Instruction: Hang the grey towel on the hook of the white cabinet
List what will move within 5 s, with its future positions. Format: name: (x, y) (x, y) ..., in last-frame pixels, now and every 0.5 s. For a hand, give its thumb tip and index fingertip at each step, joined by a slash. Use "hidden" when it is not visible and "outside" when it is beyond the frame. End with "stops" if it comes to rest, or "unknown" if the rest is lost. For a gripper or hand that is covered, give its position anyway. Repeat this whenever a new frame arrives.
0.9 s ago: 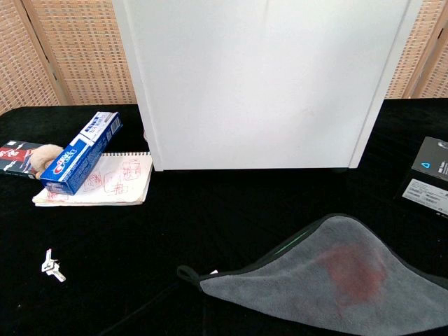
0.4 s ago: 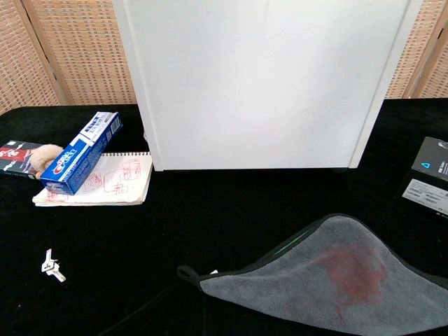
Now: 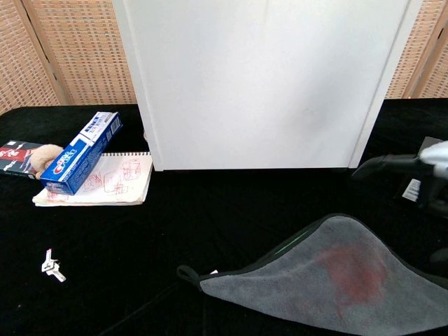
grey towel with red stain: (342, 282) (342, 282) (342, 282) (343, 286) (340, 277) (317, 241) (326, 153) (363, 93) (390, 92) (381, 96) (374, 103)
five-fingered robot hand: (431, 258)/(354, 176) (341, 304)/(283, 251) (322, 310)/(274, 265) (309, 299)/(288, 277) (296, 273)/(288, 260) (301, 204)/(295, 190) (350, 101)/(345, 84) outside (435, 15)/(430, 0) (426, 25)/(422, 6) (416, 39)/(413, 18)

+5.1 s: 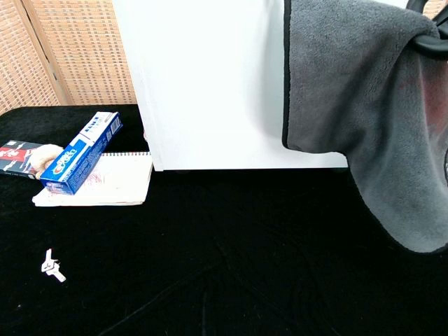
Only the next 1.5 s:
grey towel with red stain: (373, 105) (350, 146) (276, 162) (276, 162)
five-fingered robot hand: (414, 42)/(411, 21) (394, 97)/(373, 38) (412, 92)/(402, 0) outside

